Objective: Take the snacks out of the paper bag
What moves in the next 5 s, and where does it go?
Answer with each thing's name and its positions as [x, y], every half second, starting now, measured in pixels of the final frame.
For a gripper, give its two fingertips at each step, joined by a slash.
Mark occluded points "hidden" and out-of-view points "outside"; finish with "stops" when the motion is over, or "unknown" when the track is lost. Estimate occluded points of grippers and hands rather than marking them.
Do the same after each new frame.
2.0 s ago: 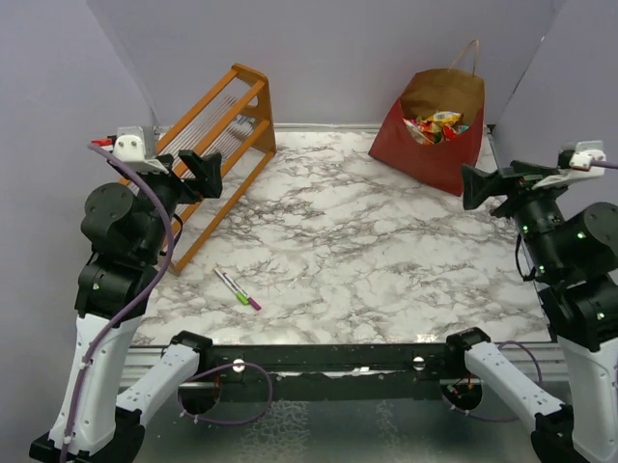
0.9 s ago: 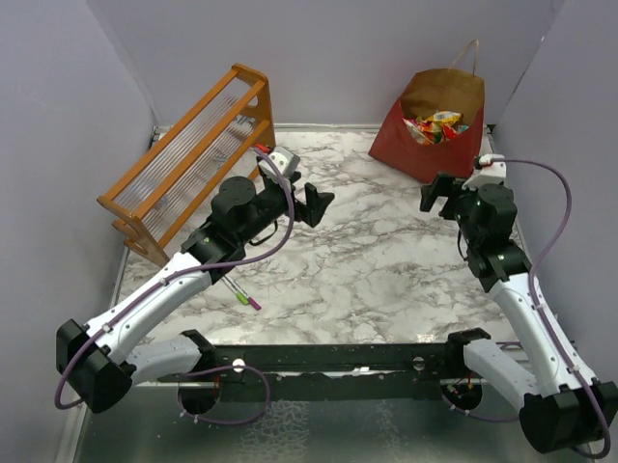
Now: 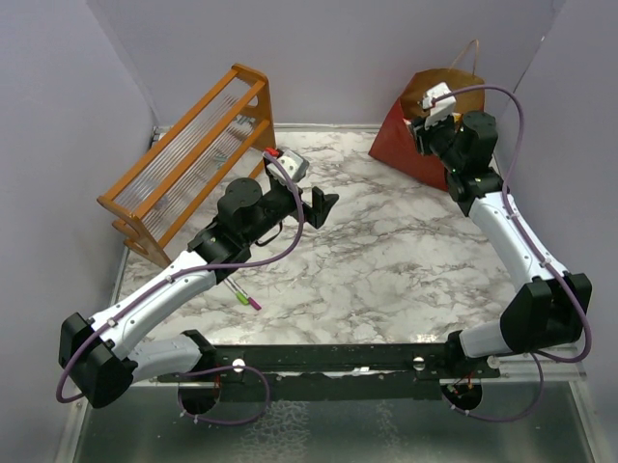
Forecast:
red paper bag: [432, 130] [432, 130] [430, 131] [412, 166] [372, 198] [359, 206] [359, 206] [359, 206] [359, 206] [359, 207] [353, 208]
orange, pink and yellow candy packet: [417, 132] [417, 132] [416, 132] hidden hidden [319, 206] [317, 203] [315, 203] [314, 204] [313, 196] [311, 170]
red snack packet: hidden hidden hidden hidden hidden [350, 214] [350, 214] [350, 214] hidden hidden [337, 217]
small yellow candy packet: [445, 119] [445, 119] hidden hidden [376, 197] hidden hidden hidden hidden hidden hidden
robot's left gripper: [309, 173]/[339, 196] [309, 173]/[339, 196] [308, 173]/[338, 195] [287, 164]/[321, 181] [225, 161]/[266, 165] [230, 162]/[270, 165] [268, 174]/[302, 178] [270, 185]/[293, 182] [281, 183]/[287, 182] [284, 183]/[285, 183] [273, 181]/[274, 181]
robot's right gripper: [409, 125]/[419, 119] [405, 132]/[421, 123] [412, 129]/[413, 129] [340, 177]/[341, 177] [263, 212]/[265, 211] [290, 187]/[320, 173] [324, 187]/[363, 177] [324, 198]/[362, 188] [326, 209]/[341, 204] [323, 209]/[324, 208] [311, 159]/[312, 158]

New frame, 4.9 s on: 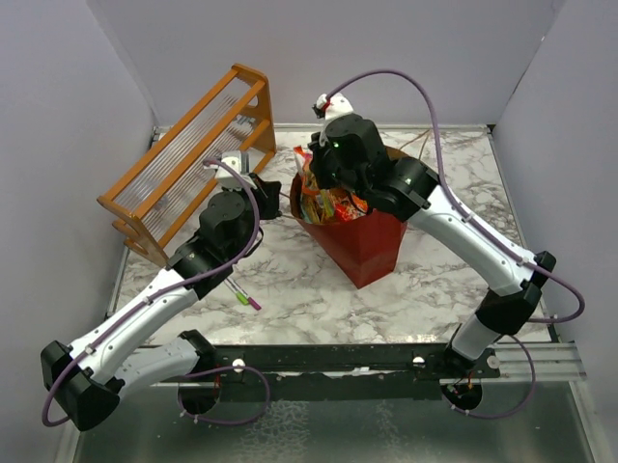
red paper bag: [357, 207] [335, 212] [325, 212] stops
orange, pink and yellow candy packet: [310, 177] [332, 153] [429, 186] [435, 234] hidden hidden [469, 234] stops
red snack packet: [343, 216] [314, 219] [303, 220] [303, 220] [303, 220] [303, 220] [303, 220] [303, 220] [303, 220] [303, 220] hidden
orange snack packet: [355, 206] [339, 210] [327, 211] stops
teal candy packet: [304, 211] [286, 213] [274, 213] stops
gold snack packet: [308, 205] [291, 202] [280, 202] [280, 202] [280, 202] [280, 202] [280, 202] [280, 202] [280, 202] [280, 202] hidden
robot's left gripper: [277, 182]/[278, 182] [249, 175]/[249, 175] [241, 172]/[241, 172] [240, 172]/[241, 172] [240, 172]/[241, 172] [241, 172]/[241, 171] [246, 170]/[246, 169] [249, 169]/[249, 169] [253, 168]/[253, 168] [251, 168]/[251, 168] [239, 168]/[240, 168]
robot's right gripper: [311, 166]/[312, 166] [327, 133]/[328, 132] [435, 173]/[436, 172] [434, 223]/[435, 223] [488, 215]/[489, 216] [452, 213]/[460, 215] [433, 184]/[458, 188] [400, 163]/[418, 157] [316, 168]/[330, 163] [282, 186]/[293, 181] [273, 228]/[283, 222]

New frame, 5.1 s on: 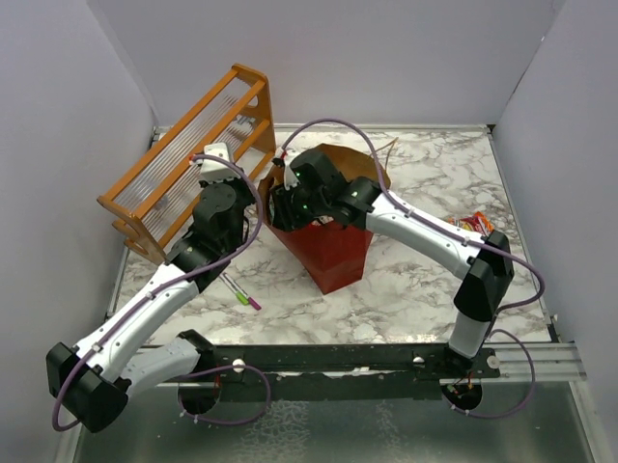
red paper bag: [325, 212] [325, 212] [323, 211] [315, 208] [303, 205] [286, 212] [286, 216] [286, 220] [288, 221] [288, 224] [288, 228]
red snack packet: hidden [303, 220] [301, 217] [293, 207] [283, 196] [274, 204] [281, 217] [286, 226] stops
small yellow candy packet: hidden [346, 205] [345, 205] [339, 207] [322, 217] [301, 230] hidden hidden hidden hidden hidden
orange snack packet: [327, 211] [327, 211] [326, 210] [320, 207] [307, 208] [292, 216] hidden hidden [296, 216] hidden hidden
teal candy packet: [274, 213] [274, 213] [273, 210] [269, 196] [267, 181] [278, 234] hidden hidden hidden hidden [275, 250]
gold snack packet: hidden [280, 202] [280, 198] [280, 185] [284, 168] [292, 178] [292, 184] [292, 191] [290, 197] [288, 200] [285, 204]
robot's left gripper: [239, 169]/[240, 169] [243, 194]/[270, 184] [269, 204]/[272, 202] [246, 172]/[246, 172] [254, 132]/[254, 132] [284, 144]/[284, 144] [285, 150]/[285, 150] [284, 157]/[284, 157] [286, 162]/[286, 162] [285, 170]/[285, 170] [284, 173]/[284, 173]
robot's right gripper: [275, 225]/[286, 219] [317, 182]/[331, 176] [346, 185]/[361, 178] [364, 179]/[380, 176] [377, 182]/[392, 180] [339, 241]/[347, 233] [309, 236]/[323, 225] [292, 242]/[314, 234] [284, 251]/[312, 243] [284, 243]/[303, 237] [291, 237]/[300, 234]

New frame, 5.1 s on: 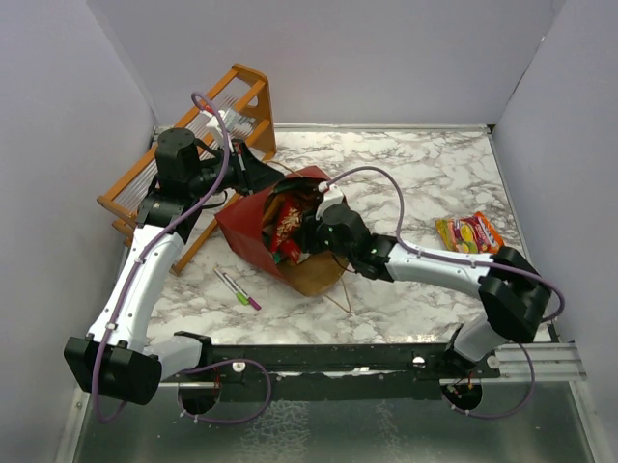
orange, pink and yellow candy packet: [469, 234] [469, 234] [469, 234] [469, 234] [469, 233] [467, 229] [468, 219] stops
red snack packet: [289, 229] [342, 219] [418, 189] [447, 228] [463, 246] [471, 252] [459, 244] [460, 248] stops
robot's right gripper: [293, 236]/[301, 233] [343, 226]/[351, 220] [424, 196]/[434, 197] [449, 238]/[455, 243] [481, 243]/[486, 249] [477, 256]/[481, 262] [460, 241]/[469, 255] [458, 212]/[480, 235] [426, 203]/[446, 216] [342, 247]/[359, 231] [312, 264]/[339, 257]

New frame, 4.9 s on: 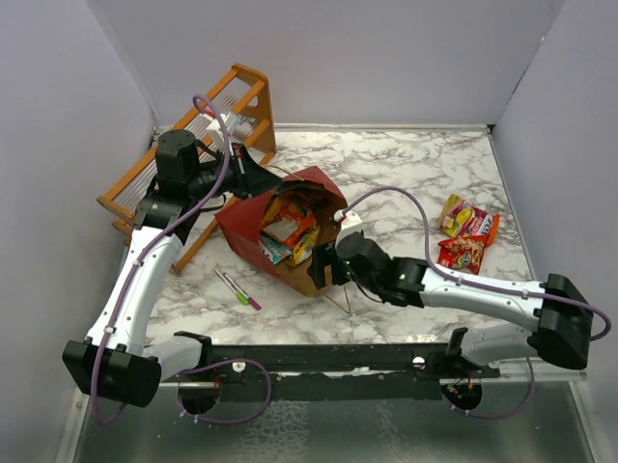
small yellow candy packet: [304, 246] [304, 246] hidden hidden hidden [345, 247] hidden hidden hidden [455, 276] [455, 276]
robot's right gripper: [310, 268]/[337, 258] [306, 259]/[330, 256] [289, 258]/[311, 257] [295, 259]/[302, 259] [312, 253]/[316, 253] [366, 245]/[369, 242] [422, 216]/[426, 217] [448, 268]/[451, 271] [445, 271]/[448, 275] [445, 254]/[459, 275] [399, 220]/[423, 222]

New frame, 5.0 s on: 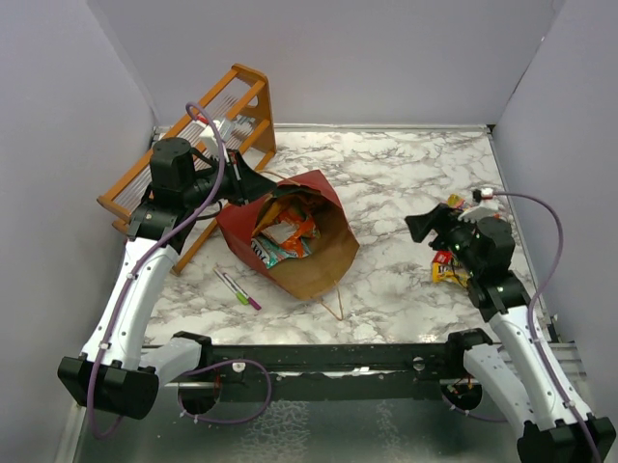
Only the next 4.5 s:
orange snack packet: [289, 230] [289, 230] [289, 230] [289, 229] [289, 227] [292, 233] [305, 256] [333, 241] [398, 185] [458, 156]
gold snack packet: [279, 210] [279, 210] [279, 210] [279, 210] [278, 211] [278, 217] [283, 233] [284, 235] stops
robot's right gripper: [407, 218]/[431, 222] [338, 274]/[350, 258] [297, 269]/[322, 268] [289, 247]/[311, 253] [275, 233]/[292, 241] [289, 239]/[291, 240] [307, 266]/[308, 266] [329, 272]/[330, 271] [385, 208]/[387, 208] [448, 160]/[450, 161]

